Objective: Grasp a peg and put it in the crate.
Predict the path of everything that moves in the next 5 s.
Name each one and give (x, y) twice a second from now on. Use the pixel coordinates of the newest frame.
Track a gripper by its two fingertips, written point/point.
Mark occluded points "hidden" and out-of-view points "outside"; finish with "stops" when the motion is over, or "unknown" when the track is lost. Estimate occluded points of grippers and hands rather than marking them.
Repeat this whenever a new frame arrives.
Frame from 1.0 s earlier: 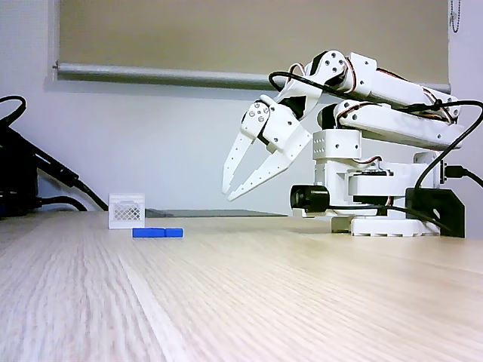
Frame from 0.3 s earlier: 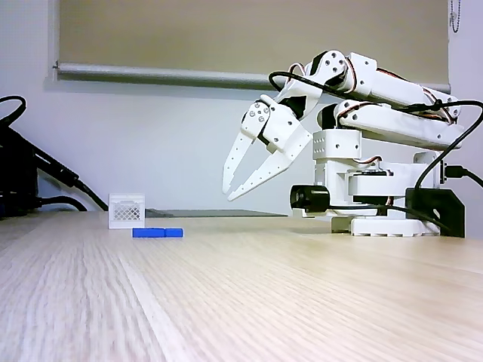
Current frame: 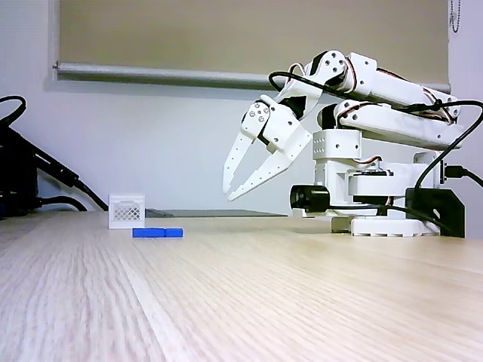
blue peg: (158, 232) (158, 232) (158, 232) (158, 232) (158, 232) (158, 232) (148, 221) (114, 167) (106, 148) (108, 171) (112, 179)
gripper: (230, 197)/(230, 197) (230, 206)/(230, 206) (179, 204)/(179, 204) (180, 219)/(183, 220) (159, 224)/(162, 225) (160, 229)/(162, 229) (171, 232)/(172, 233) (113, 176)/(112, 175) (120, 164)/(118, 163) (113, 181)/(111, 180) (120, 182)/(117, 182)

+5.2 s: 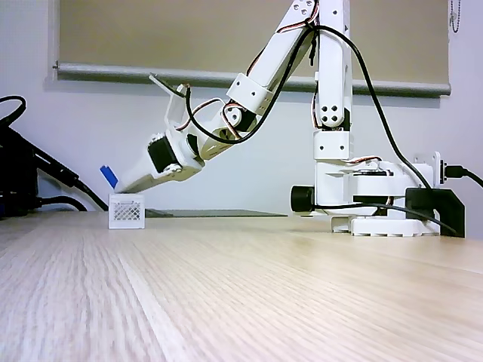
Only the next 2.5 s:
blue peg: (114, 183) (119, 191) (125, 200) (129, 207) stops
gripper: (124, 192)/(121, 191) (126, 192)/(115, 191) (115, 153)/(115, 153) (173, 141)/(173, 141) (231, 173)/(231, 173) (237, 193)/(236, 193)

